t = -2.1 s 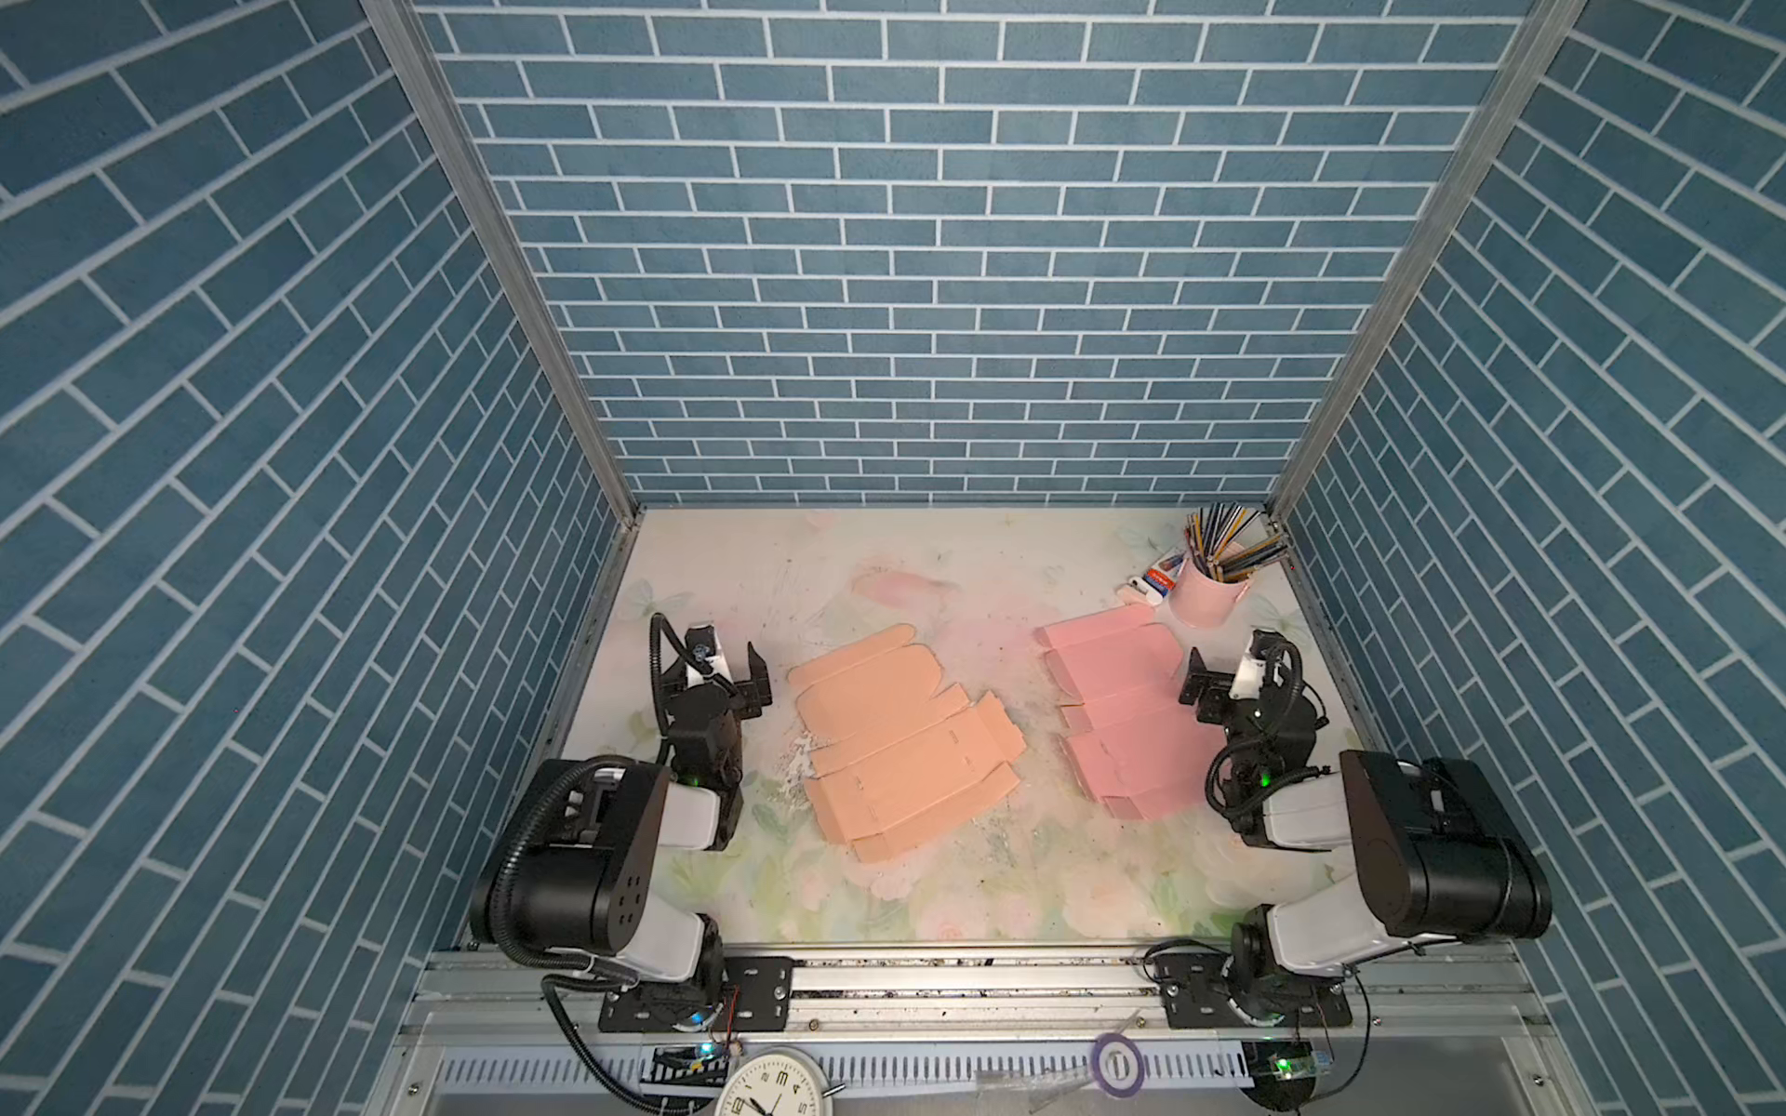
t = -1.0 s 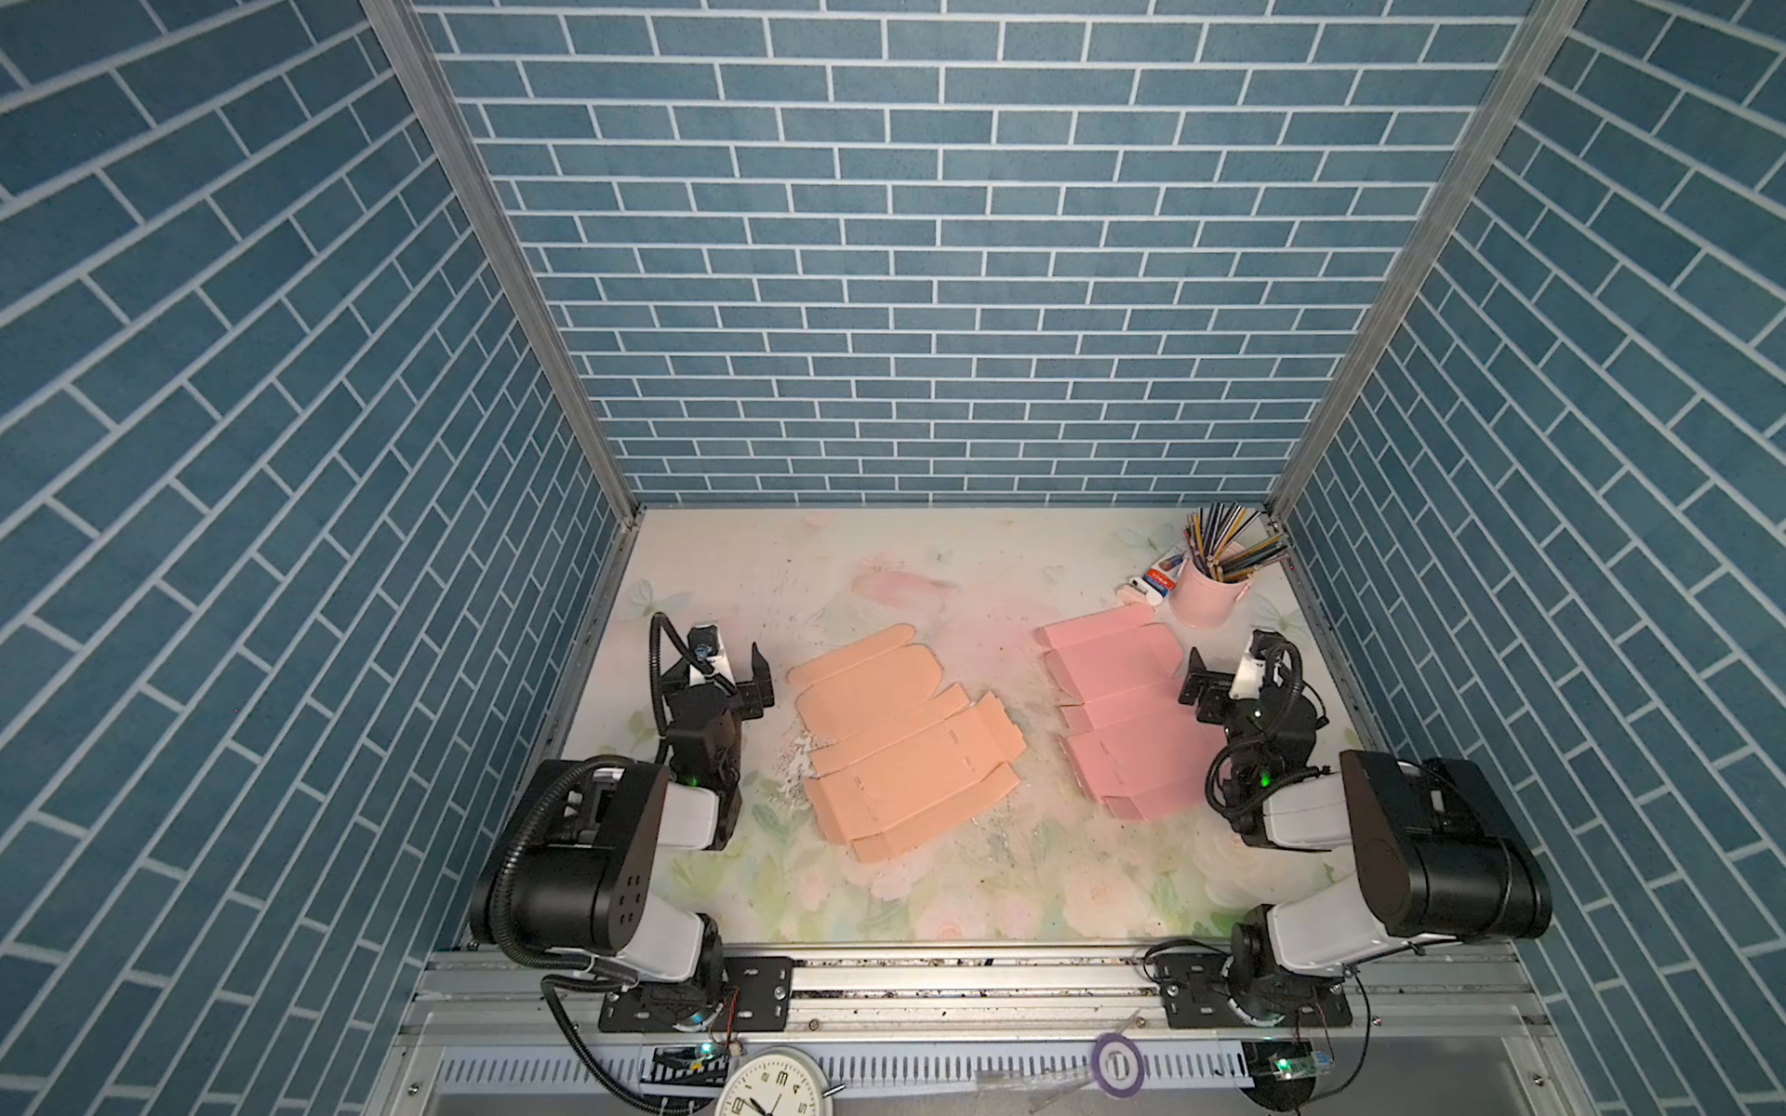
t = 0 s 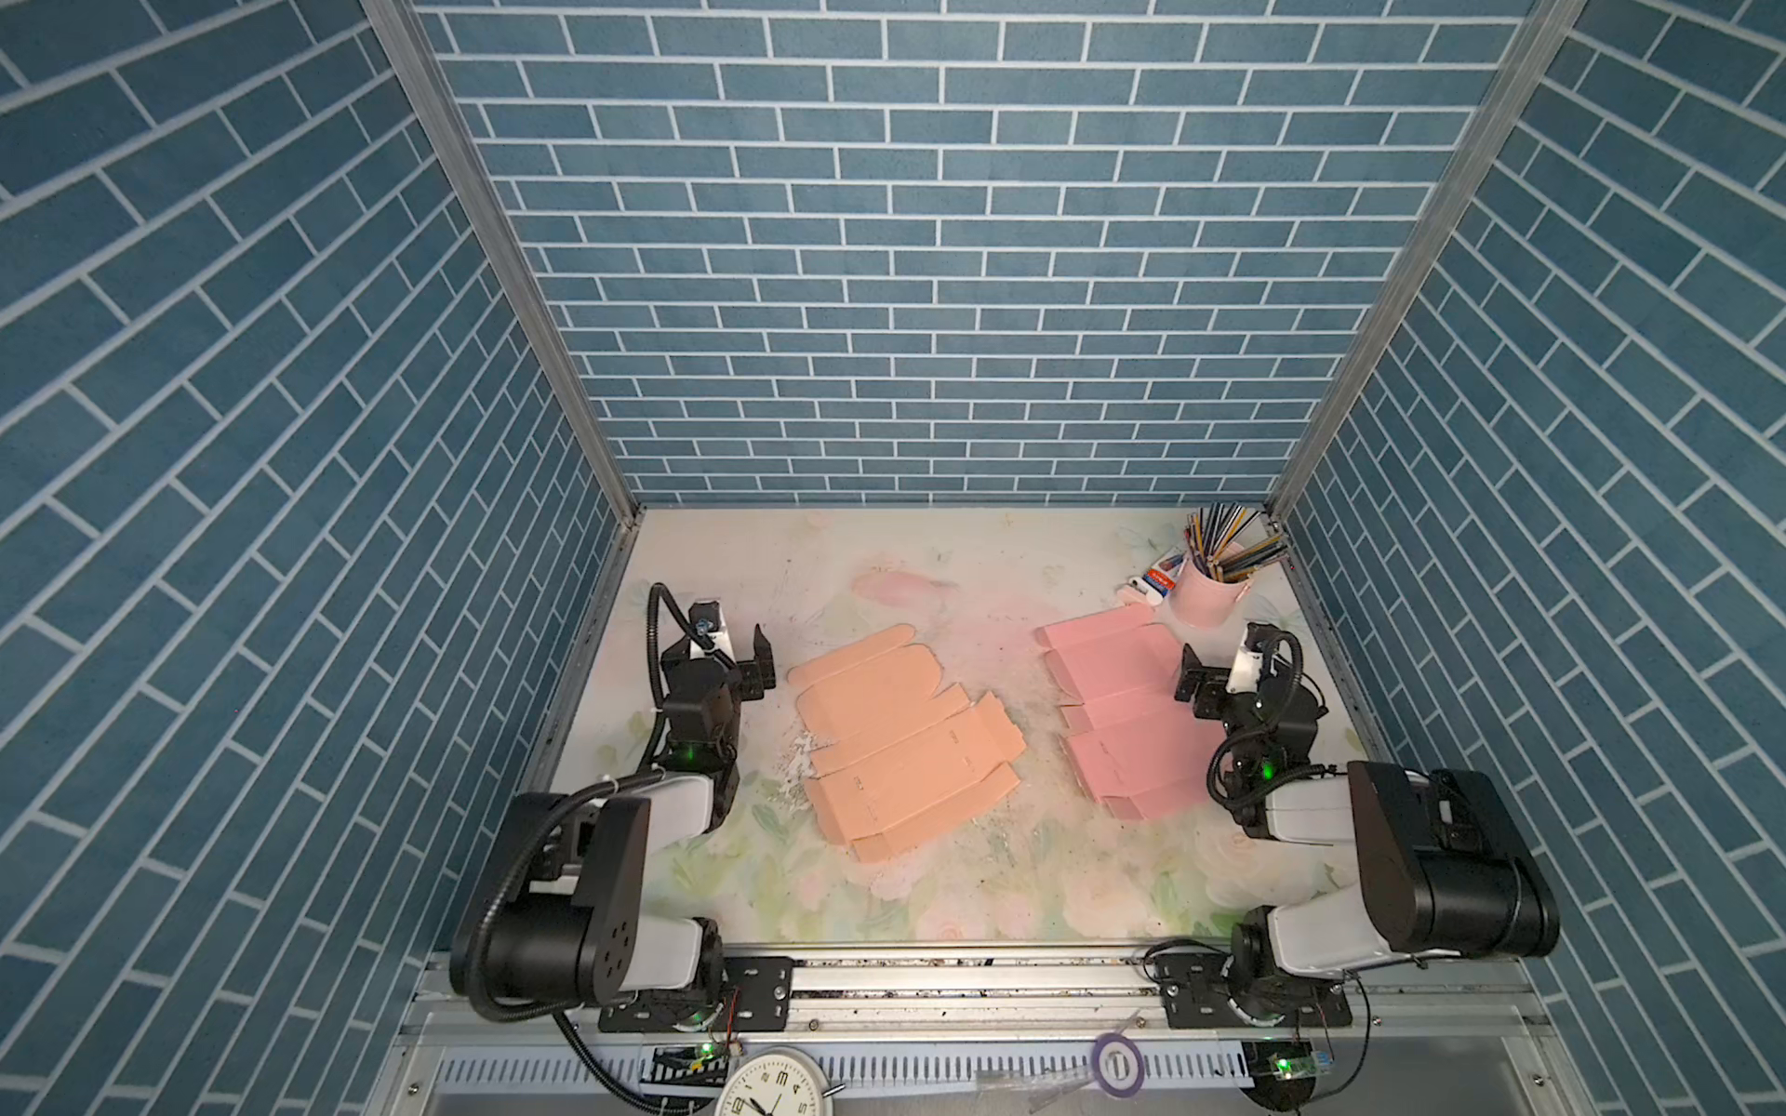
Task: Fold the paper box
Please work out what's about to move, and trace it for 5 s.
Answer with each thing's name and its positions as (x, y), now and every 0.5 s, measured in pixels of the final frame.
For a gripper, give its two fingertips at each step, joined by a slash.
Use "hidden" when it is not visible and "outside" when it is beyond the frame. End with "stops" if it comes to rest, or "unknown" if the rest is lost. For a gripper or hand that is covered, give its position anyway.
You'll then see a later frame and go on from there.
robot's left gripper: (692, 633)/(755, 627) (734, 605)/(796, 596) (834, 683)/(885, 678) (840, 703)/(890, 700) (836, 703)/(882, 696) (845, 685)/(886, 675) (830, 693)/(875, 682) (811, 734)/(861, 722) (828, 773)/(878, 766) (844, 801)/(894, 797) (877, 817)/(923, 817)
robot's right gripper: (1188, 648)/(1256, 654) (1184, 621)/(1252, 632) (1027, 687)/(1077, 684) (981, 730)/(1024, 724) (982, 731)/(1017, 723) (986, 736)/(999, 730) (974, 713)/(977, 711) (957, 673)/(979, 658) (975, 707)/(1007, 697) (998, 769)/(1027, 769) (978, 751)/(1008, 753)

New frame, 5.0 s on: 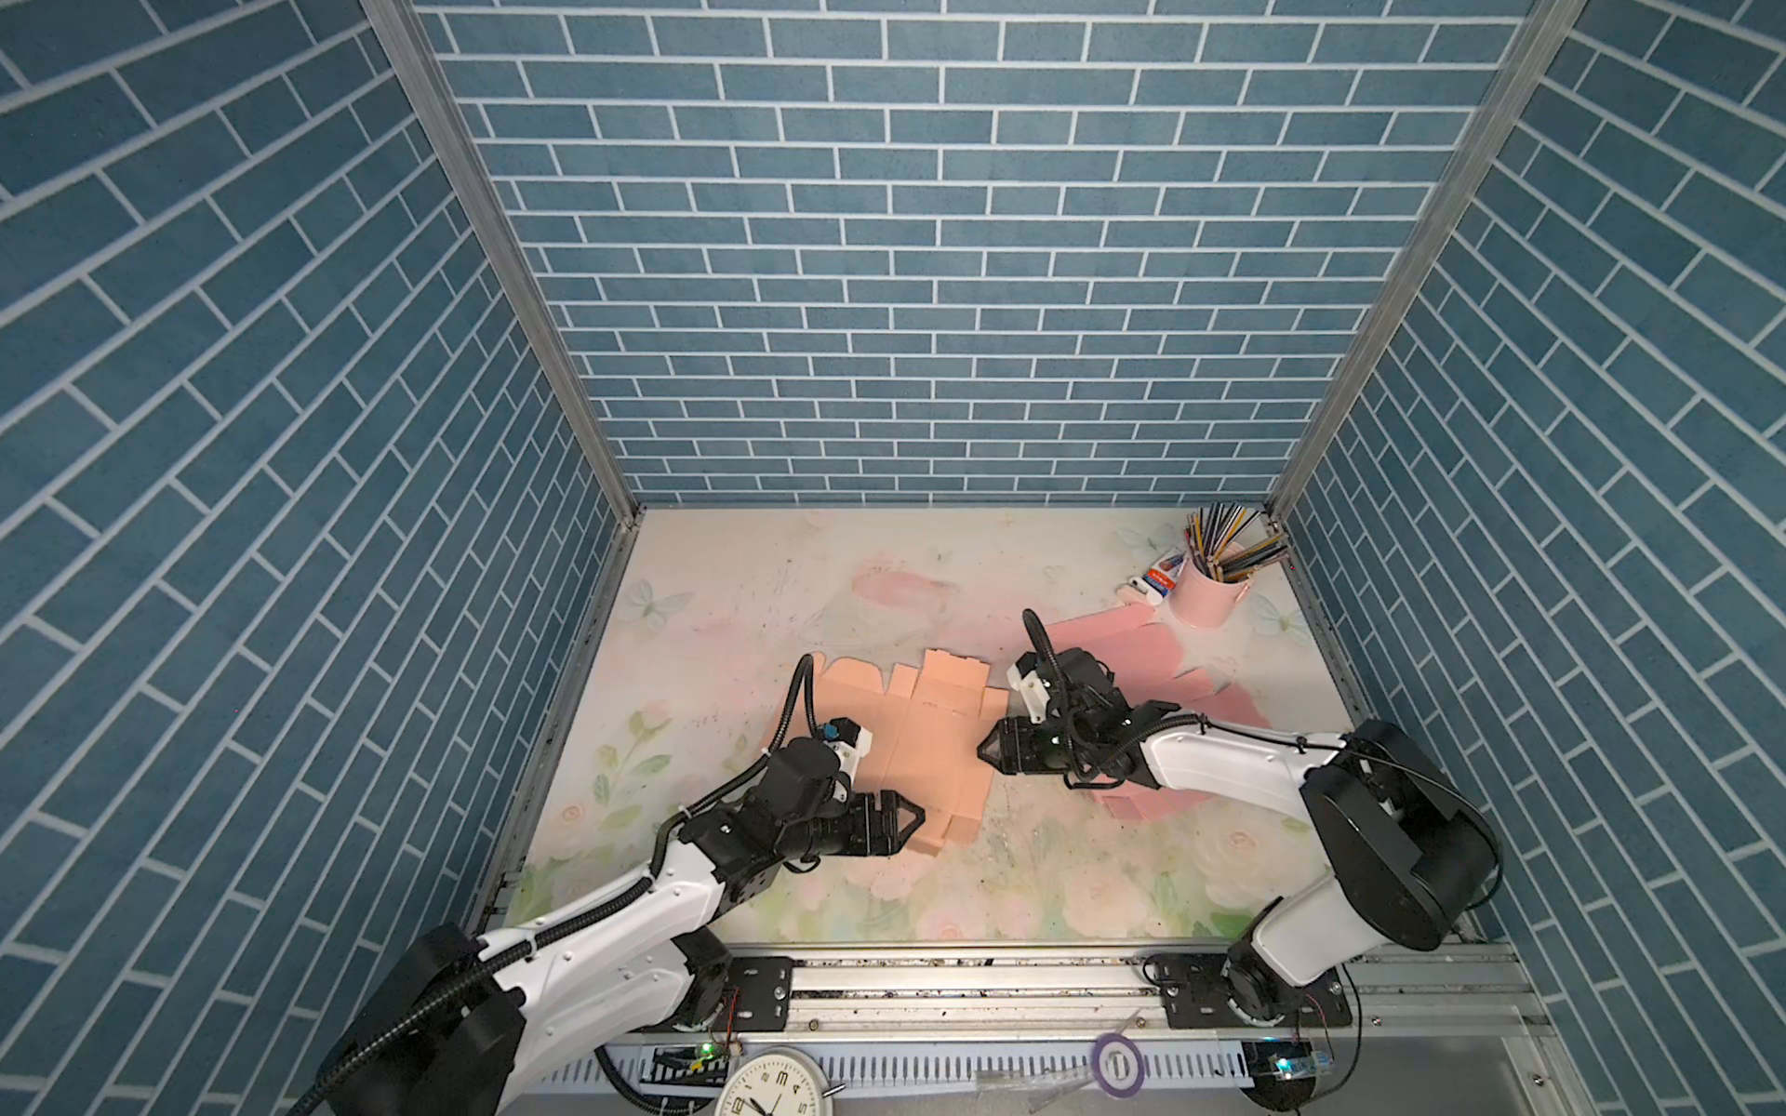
robot's left gripper: (877, 817)/(923, 817) (858, 775)/(904, 772) (858, 765)/(898, 760) (868, 781)/(908, 781) (869, 782)/(908, 781) (869, 789)/(908, 787) (857, 789)/(897, 786) (863, 781)/(901, 779) (868, 759)/(895, 758) (913, 711)/(921, 710) (937, 668)/(938, 668)
robot's right gripper: (978, 751)/(1008, 753) (978, 755)/(1010, 760) (974, 750)/(1002, 757) (966, 733)/(991, 740) (968, 736)/(979, 739) (974, 739)/(975, 739) (981, 724)/(983, 724) stops

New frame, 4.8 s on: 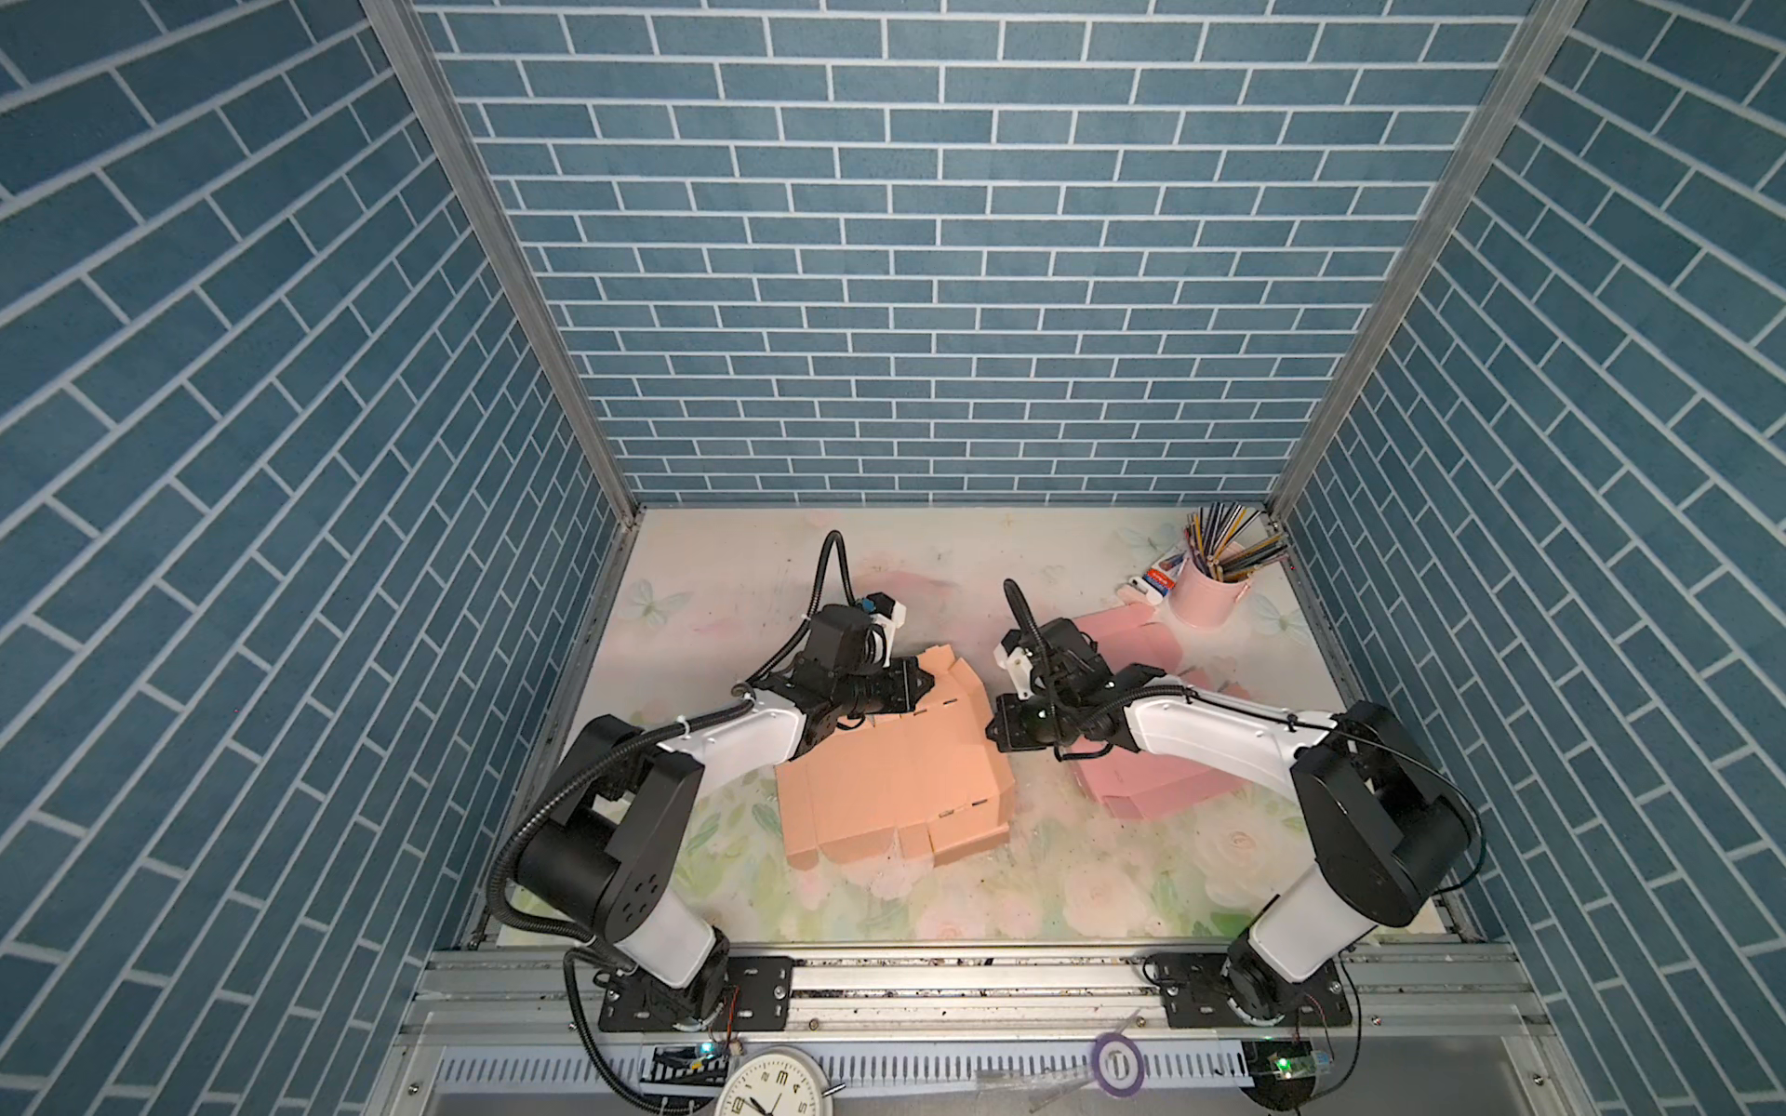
orange paper box: (896, 767) (893, 770) (896, 772) (897, 773) (898, 773) (899, 773) (901, 777) (903, 780) (906, 787) (919, 783) (936, 777)
robot's left gripper: (932, 679)/(933, 679) (943, 649)/(943, 649) (951, 647)/(952, 647) (953, 656)/(954, 656) (954, 689)/(954, 689) (890, 689)/(910, 688) (867, 698)/(907, 694) (884, 705)/(916, 704) (890, 738)/(912, 740) (887, 716)/(908, 718) (853, 653)/(872, 650)

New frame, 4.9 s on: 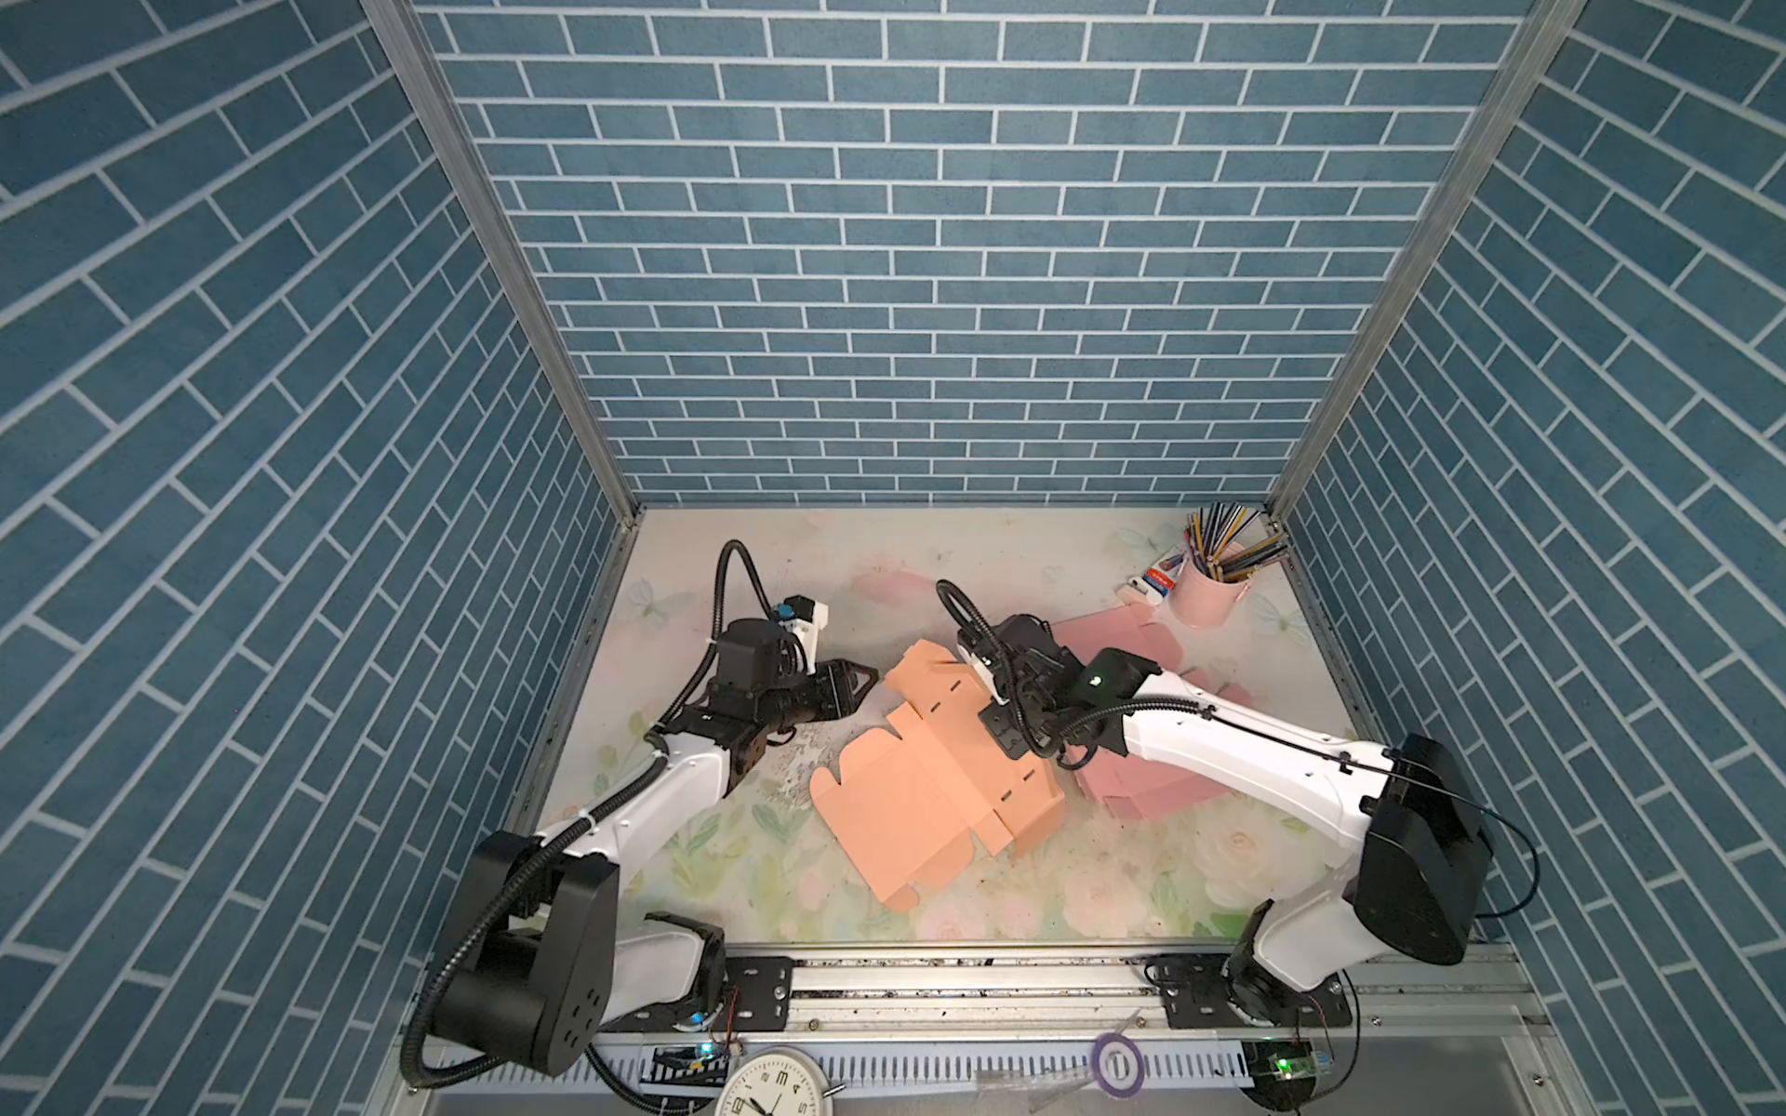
orange paper box: (932, 776) (946, 781) (946, 776) (943, 794) (941, 811) (942, 818) (952, 800) stops
robot's left gripper: (857, 673)/(876, 671) (857, 661)/(873, 655) (867, 685)/(882, 680) (866, 696)/(881, 692) (870, 727)/(886, 723) (860, 742)/(879, 742) (856, 746)/(880, 747) (858, 758)/(886, 762) (861, 749)/(892, 758) (873, 751)/(896, 760) (879, 748)/(897, 755)
robot's right gripper: (1001, 709)/(1002, 709) (992, 704)/(993, 703) (973, 691)/(973, 689) (955, 695)/(956, 693) (956, 714)/(956, 712) (947, 714)/(947, 713) (949, 711)/(949, 710) (943, 720)/(943, 719) stops

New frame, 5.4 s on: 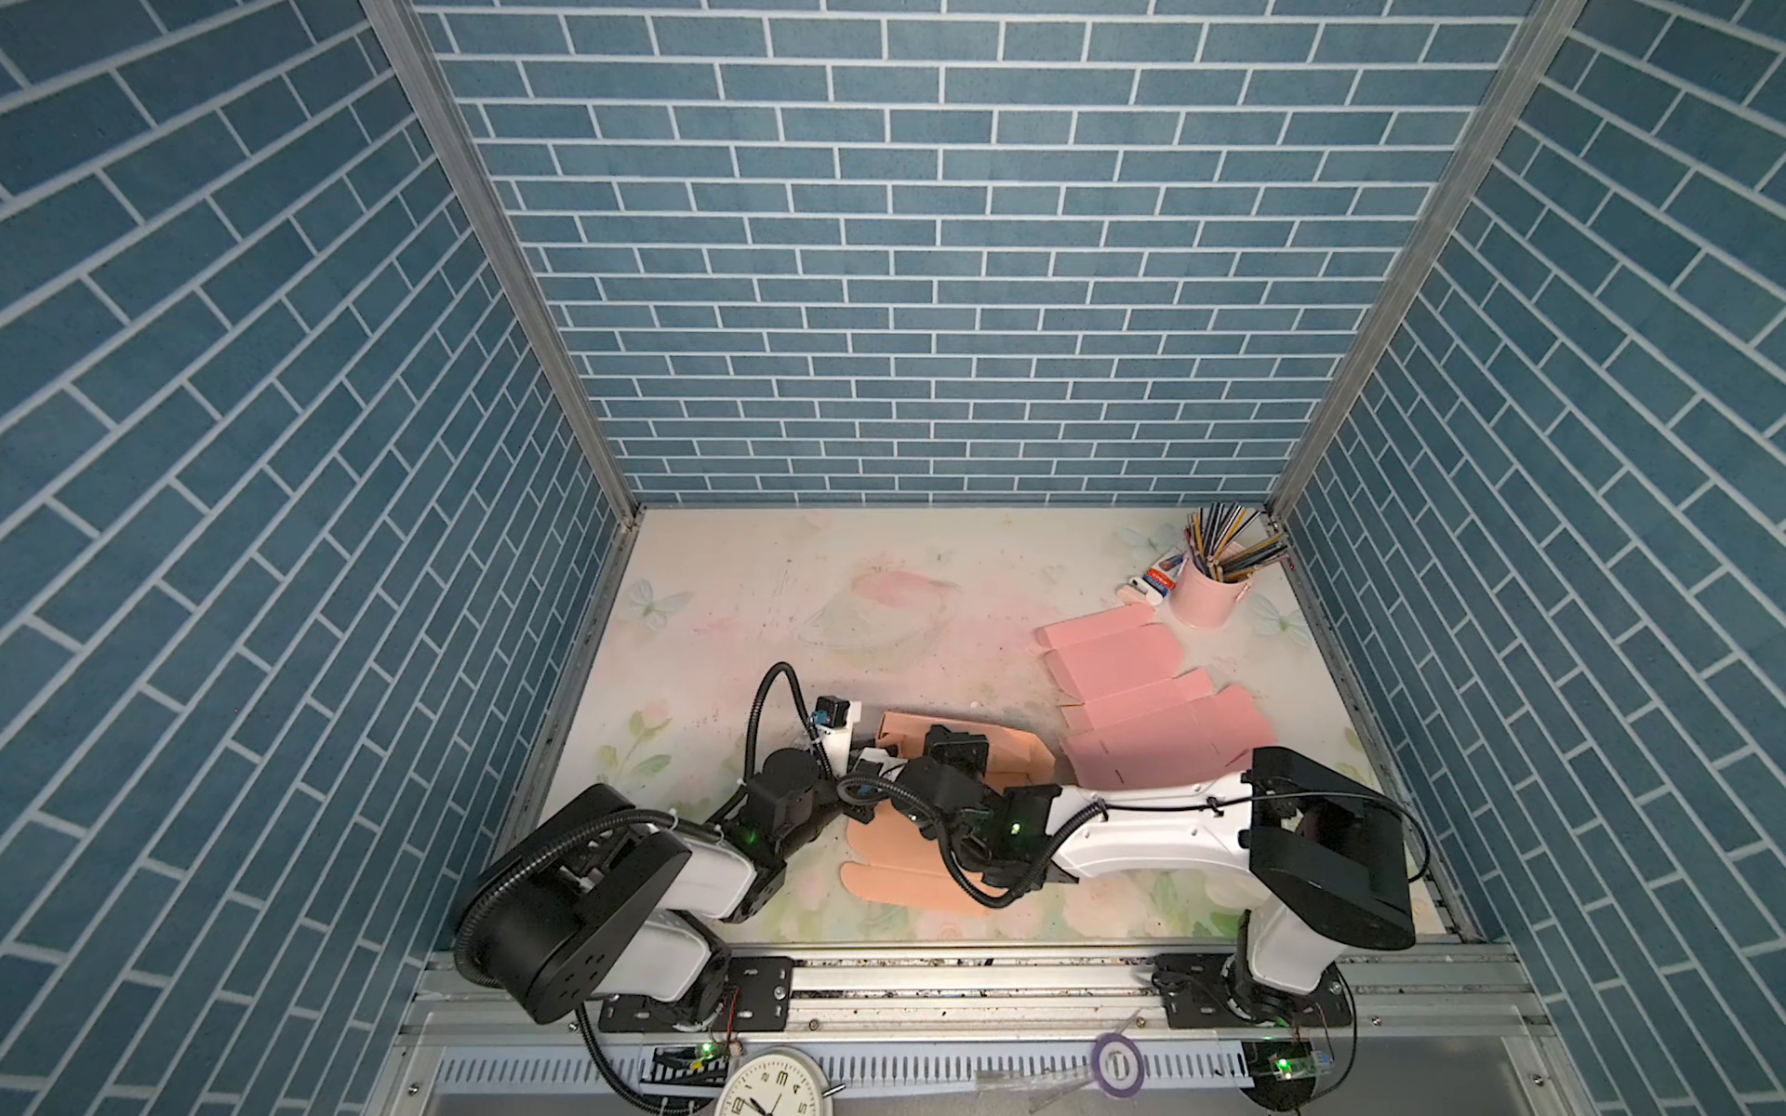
orange paper box: (943, 806) (925, 815) (918, 816) (918, 815) (918, 815) (906, 817) (893, 824) stops
robot's right gripper: (934, 731)/(934, 730) (919, 761)/(923, 738) (900, 751)/(921, 723) (912, 694)/(933, 682) (898, 720)/(914, 712) (893, 726)/(906, 721) (884, 739)/(896, 734) stops

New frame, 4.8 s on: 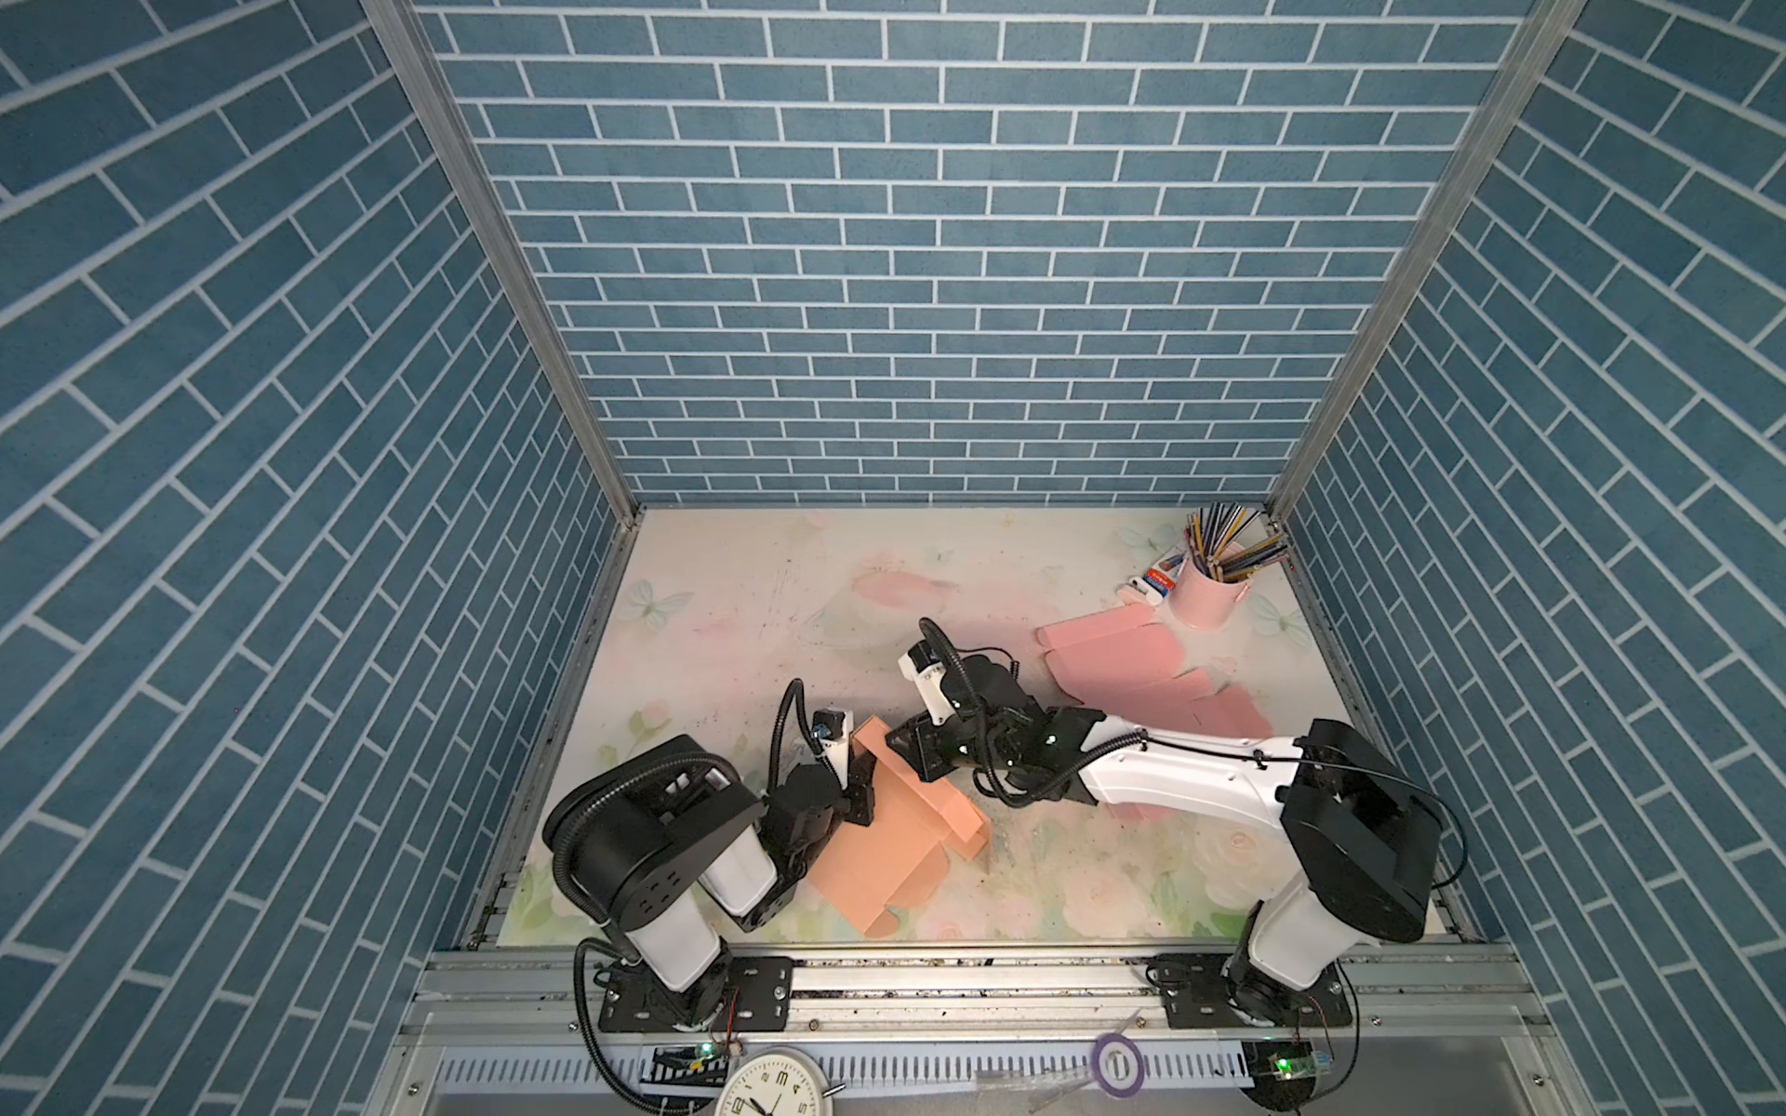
orange paper box: (890, 826) (890, 826) (890, 826) (907, 814) (923, 791) (918, 783) (916, 777) (913, 771) (902, 745) (907, 725) (912, 711)
robot's left gripper: (857, 749)/(875, 753) (863, 740)/(875, 743) (863, 739)/(874, 742) (866, 733)/(873, 735) (877, 713)/(884, 715) (866, 720)/(871, 720) (863, 719)/(868, 719) (860, 711)/(863, 711) (845, 699)/(848, 699) (852, 685)/(854, 684) (861, 665)/(863, 665)
robot's right gripper: (887, 742)/(898, 737) (893, 750)/(904, 745) (893, 750)/(904, 745) (920, 734)/(937, 728) (974, 689)/(979, 687) (971, 711)/(972, 710) (973, 702)/(974, 701) (950, 703)/(951, 702) (988, 668)/(1023, 652) (1004, 695)/(1035, 679) (986, 682)/(1007, 660)

